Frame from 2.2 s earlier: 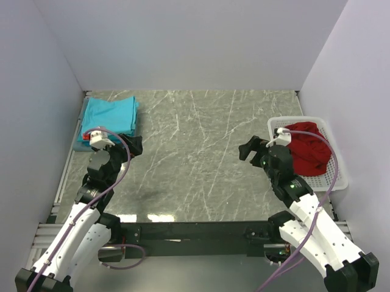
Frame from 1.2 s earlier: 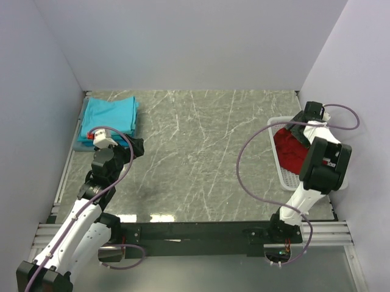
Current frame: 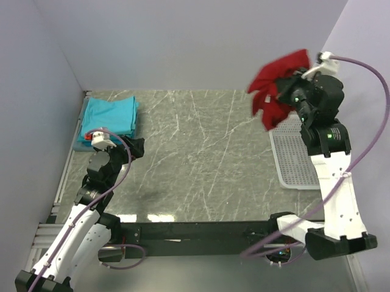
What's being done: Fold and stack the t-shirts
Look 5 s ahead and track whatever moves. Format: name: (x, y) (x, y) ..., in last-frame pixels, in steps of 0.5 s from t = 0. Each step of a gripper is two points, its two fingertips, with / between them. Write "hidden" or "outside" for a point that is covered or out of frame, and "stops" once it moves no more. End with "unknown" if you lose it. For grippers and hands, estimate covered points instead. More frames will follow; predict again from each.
red t-shirt: (280, 87) (233, 125) (195, 156) (195, 156) (195, 156) (195, 156) (195, 156) (194, 155) (190, 147) (191, 151) (196, 163)
robot's left gripper: (124, 144)/(142, 138) (124, 146)/(141, 138) (150, 155)/(164, 149) (172, 157)/(181, 153) (174, 156)/(181, 154) (178, 158)/(178, 158) (171, 146)/(171, 146) (162, 144)/(162, 144) (139, 127)/(139, 127) (55, 118)/(55, 118) (38, 120)/(38, 120)
robot's right gripper: (279, 80)/(279, 80) (229, 122)/(246, 124) (229, 143)/(245, 145) (229, 146)/(245, 148) (230, 147)/(245, 150) (228, 149)/(242, 152) (221, 144)/(233, 146) (225, 145)/(225, 145) (240, 119)/(240, 119) (310, 96)/(310, 96) (331, 94)/(331, 94)

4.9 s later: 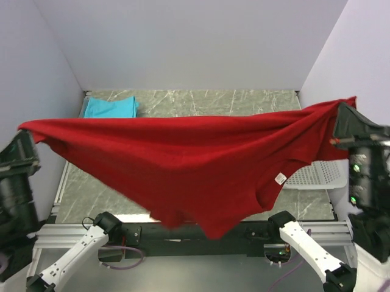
red t-shirt: (194, 161) (213, 173) (211, 172) (211, 172) (211, 172) (211, 172) (211, 172) (211, 172) (211, 172) (209, 168) (207, 155)
robot's left gripper: (27, 123)/(27, 123) (100, 165)/(116, 147) (111, 166)/(126, 149) (125, 182)/(132, 172) (125, 178)/(130, 171) (128, 176)/(130, 174) (128, 168)/(128, 168) (124, 163)/(124, 163) (126, 165)/(126, 165) (125, 164)/(125, 164) (117, 139)/(117, 139)
robot's right gripper: (340, 97)/(340, 97) (253, 103)/(267, 106) (232, 119)/(251, 121) (225, 153)/(242, 154) (226, 155)/(243, 156) (228, 156)/(245, 158) (225, 166)/(242, 165) (212, 224)/(225, 212) (222, 249)/(232, 237) (229, 228)/(229, 228) (246, 123)/(246, 123)

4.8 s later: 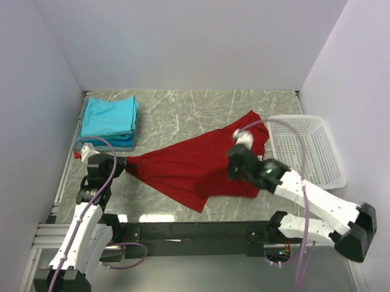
red t-shirt: (207, 163) (206, 145) (236, 156) (231, 166) (229, 169) (229, 169) (229, 169) (229, 169) (229, 169) (221, 162) (222, 135)
robot's left gripper: (124, 157)/(124, 157) (101, 111)/(101, 111) (113, 106)/(123, 99) (169, 139)/(184, 136) (214, 146)/(228, 150) (218, 161)/(222, 162) (215, 158)/(220, 159) (215, 155)/(221, 157) (221, 159)/(221, 159) (204, 136)/(204, 136) (152, 103)/(152, 103)
robot's right gripper: (229, 169)/(229, 169) (272, 90)/(272, 90) (293, 93)/(293, 93) (262, 140)/(262, 140) (277, 158)/(277, 158) (277, 159)/(277, 159) (274, 159)/(274, 159) (273, 158)/(273, 158) (273, 159)/(273, 159) (277, 146)/(277, 146) (312, 101)/(312, 101)

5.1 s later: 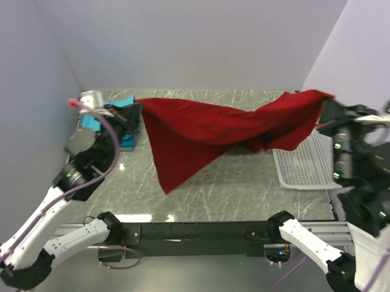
red t-shirt: (222, 129) (230, 129) (214, 142) (195, 160) (190, 167) (189, 169) (193, 166) (198, 161) (200, 156) stops
robot's left gripper: (140, 102)/(140, 102) (48, 91)/(48, 91) (101, 69)/(101, 69) (132, 113)/(149, 106) (137, 105)/(155, 97) (150, 123)/(167, 117) (162, 133)/(177, 127) (173, 126)/(187, 120) (175, 121)/(189, 115) (153, 134)/(169, 125) (145, 203)/(160, 187)
robot's right gripper: (326, 94)/(326, 94) outside (371, 41)/(371, 41) (245, 83)/(255, 83) (237, 99)/(255, 101) (222, 144)/(238, 147) (230, 145)/(245, 149) (237, 132)/(252, 136) (238, 122)/(254, 126) (233, 117)/(251, 120) (235, 133)/(253, 137)

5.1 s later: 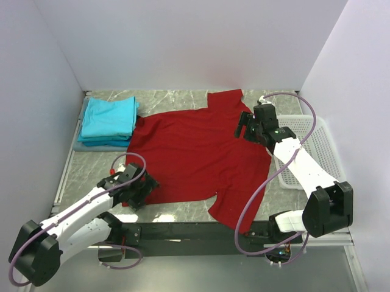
red t-shirt: (200, 156) (200, 156) (200, 156) (200, 156) (200, 156) (200, 156) (200, 157) (201, 161) (202, 159) (200, 152) (199, 148)
robot's left gripper: (145, 203)/(158, 187) (131, 205)/(140, 190) (129, 204)/(134, 197) (132, 200)/(132, 200) (133, 195)/(133, 195) (133, 193)/(133, 193) (132, 193)/(132, 193) (132, 192)/(132, 192) (132, 185)/(132, 185) (133, 166)/(133, 166) (134, 156)/(134, 156)
robot's right gripper: (235, 133)/(253, 137) (237, 132)/(255, 137) (239, 134)/(257, 139) (239, 136)/(256, 141) (216, 196)/(232, 189) (222, 230)/(234, 221) (233, 225)/(233, 225) (230, 240)/(230, 240) (231, 212)/(231, 212) (239, 174)/(239, 174) (241, 157)/(241, 157)

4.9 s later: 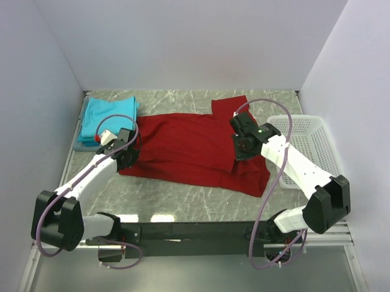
robot's left gripper: (133, 157)/(133, 157) (133, 154)/(135, 151) (127, 148)/(140, 133) (145, 157)/(159, 144) (146, 167)/(160, 155) (143, 168)/(157, 156) (142, 168)/(156, 157) (140, 168)/(155, 156) (140, 164)/(154, 152) (145, 164)/(159, 153) (142, 180)/(154, 167)
robot's right gripper: (241, 158)/(241, 158) (240, 148)/(240, 148) (232, 135)/(243, 132) (221, 161)/(237, 160) (224, 149)/(239, 151) (231, 123)/(247, 124) (219, 162)/(235, 162) (209, 152)/(224, 154) (202, 134)/(218, 136) (220, 164)/(236, 165) (222, 182)/(238, 183)

